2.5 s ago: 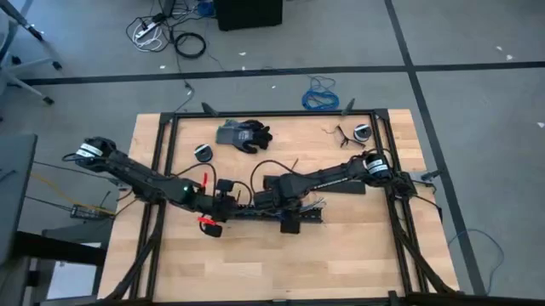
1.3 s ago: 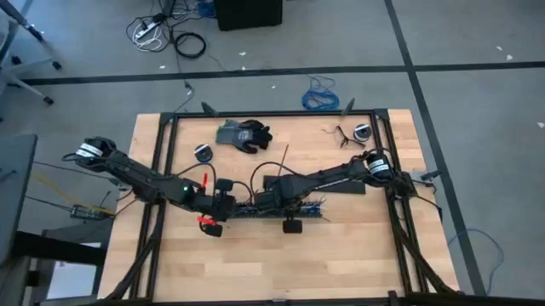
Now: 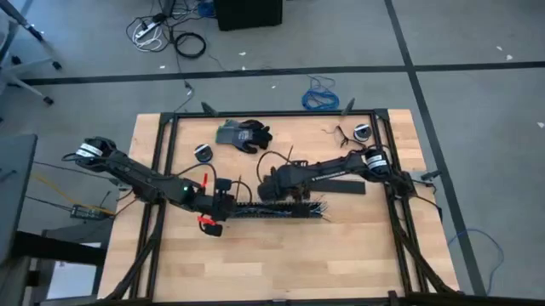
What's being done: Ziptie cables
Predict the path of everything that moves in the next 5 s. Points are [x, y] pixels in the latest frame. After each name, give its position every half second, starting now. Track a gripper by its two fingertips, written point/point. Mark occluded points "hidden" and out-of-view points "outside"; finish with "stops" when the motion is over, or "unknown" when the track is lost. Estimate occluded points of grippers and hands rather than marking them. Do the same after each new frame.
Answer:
right gripper: [294, 196]/[294, 190] [301, 194]/[300, 189] [305, 192]/[304, 187] [306, 193]/[305, 188] [306, 196]/[304, 190] [296, 203]/[295, 196] [279, 215]/[280, 204] [263, 226]/[266, 212] [252, 218]/[253, 205] [243, 213]/[243, 203] [237, 210]/[237, 201]

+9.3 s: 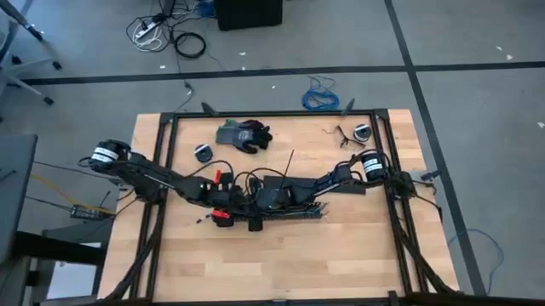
black zip tie: [241, 200] [240, 197] [241, 195] [242, 192] [243, 187] [243, 186] [242, 188] [242, 190] [241, 193] stops
right gripper: [238, 212]/[238, 201] [238, 206]/[237, 198] [238, 204]/[237, 198] [238, 202]/[237, 197] [238, 199]/[238, 196] [238, 200]/[238, 196] [238, 202]/[238, 197] [238, 204]/[238, 198] stops

